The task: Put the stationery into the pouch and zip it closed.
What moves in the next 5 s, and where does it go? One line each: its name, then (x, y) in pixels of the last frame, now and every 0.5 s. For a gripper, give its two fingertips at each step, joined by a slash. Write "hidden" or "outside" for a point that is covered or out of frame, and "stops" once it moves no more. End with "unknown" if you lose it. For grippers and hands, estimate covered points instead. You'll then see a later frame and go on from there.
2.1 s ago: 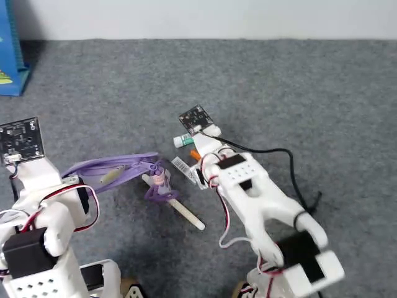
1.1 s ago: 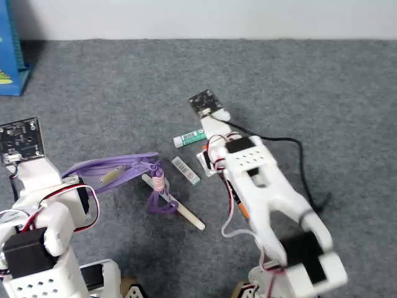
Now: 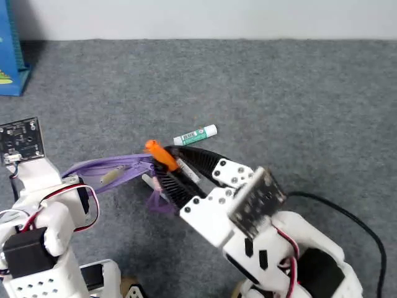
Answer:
orange and black pen: (180, 174) (138, 151) (136, 108) (130, 125) (124, 142) (121, 156) (116, 161) (112, 154) (117, 157) (117, 170) (110, 174)
right gripper: (153, 161)/(169, 149) (116, 132)/(135, 118) (125, 80)/(150, 70) (117, 98)/(138, 88) (109, 115)/(126, 106) (106, 135)/(122, 125) (99, 147)/(116, 134) (95, 138)/(110, 127) (101, 143)/(115, 132) (112, 161)/(128, 143) (143, 163)/(161, 143)

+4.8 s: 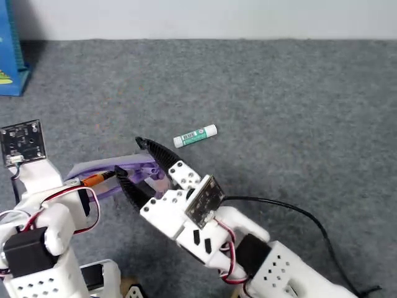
eraser in barcode sleeve: hidden (185, 171) (185, 171) (185, 171) hidden hidden hidden hidden (194, 196) (195, 199) (199, 198)
right gripper: (117, 168)/(138, 140) (183, 156)/(196, 147) (194, 170)/(209, 160) (185, 173)/(202, 160) (181, 173)/(197, 162) (177, 174)/(193, 164) (180, 177)/(195, 170) (185, 182)/(198, 176) (189, 186)/(201, 183) (190, 188)/(201, 186) (193, 185)/(204, 183)

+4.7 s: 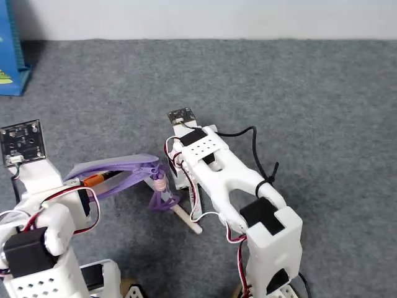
eraser in barcode sleeve: (195, 201) (201, 196) (204, 186) (199, 172) (174, 174) (133, 179) (116, 176) hidden hidden hidden hidden
right gripper: (190, 189)/(200, 187) (195, 182)/(207, 180) (198, 166)/(211, 163) (199, 145)/(213, 140) (173, 156)/(186, 147) (128, 173)/(140, 159) (104, 168)/(112, 156) (111, 173)/(126, 149) (155, 139)/(173, 130) (190, 114)/(210, 117) (191, 122)/(211, 130)

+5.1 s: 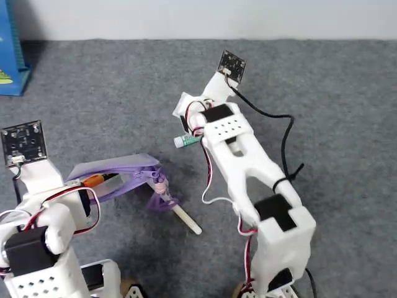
green and white glue stick: (195, 136) (195, 136) (196, 136) (199, 136) (206, 137) (214, 148) (220, 158) (224, 167) (199, 174) (148, 160) (122, 154)
right gripper: (192, 124)/(212, 133) (194, 126)/(211, 135) (196, 128)/(210, 137) (200, 129)/(210, 137) (205, 129)/(214, 135) (212, 136)/(223, 141) (214, 144)/(230, 145) (215, 154)/(236, 149) (191, 167)/(212, 157) (140, 158)/(161, 145) (114, 155)/(133, 140)

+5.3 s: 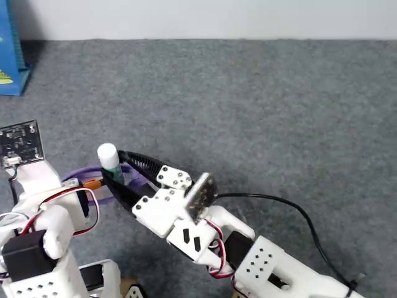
purple zip pouch: (111, 182) (111, 181) (96, 183) (96, 183) (96, 183) (96, 183) (96, 183) (96, 184) (96, 185) (96, 185) (101, 184)
orange and black pen: (109, 181) hidden (91, 186) (91, 186) (91, 186) (91, 186) (91, 186) hidden hidden hidden hidden
green and white glue stick: (114, 169) (103, 183) (89, 186) (89, 186) (89, 186) (89, 186) (89, 186) (89, 186) (89, 187) (89, 188) (92, 186)
cream pen with white cap: (172, 205) (172, 205) (172, 205) (172, 205) (177, 205) (200, 206) (219, 207) hidden hidden (226, 211) (230, 201)
left gripper: (61, 188)/(68, 185) (61, 188)/(68, 185) (47, 191)/(53, 187) (47, 191)/(53, 187) (47, 191)/(53, 187) (47, 191)/(53, 187) (47, 191)/(53, 187) (47, 191)/(54, 187) (48, 192)/(54, 189) (48, 192)/(54, 189) (53, 191)/(59, 188)
right gripper: (104, 171)/(120, 155) (107, 171)/(128, 142) (172, 178)/(196, 162) (176, 208)/(193, 193) (182, 218)/(194, 207) (205, 220)/(214, 213) (222, 220)/(232, 214) (220, 212)/(233, 203) (208, 197)/(223, 187) (208, 193)/(218, 186) (210, 185)/(220, 179)

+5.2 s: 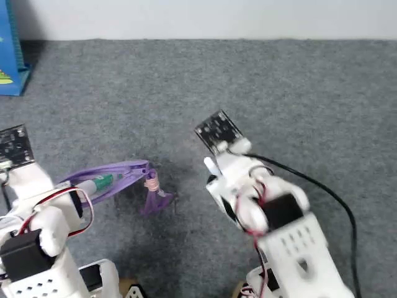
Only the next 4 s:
cream pen with white cap: (232, 194) (216, 186) (177, 159) (145, 153) (126, 165) (120, 162) (119, 175) stops
right gripper: (210, 180)/(222, 173) (196, 173)/(208, 166) (168, 148)/(184, 139) (140, 145)/(158, 134) (116, 159)/(131, 147) (106, 153)/(119, 143) (105, 183)/(124, 152) (149, 189)/(164, 169) (154, 185)/(179, 164)

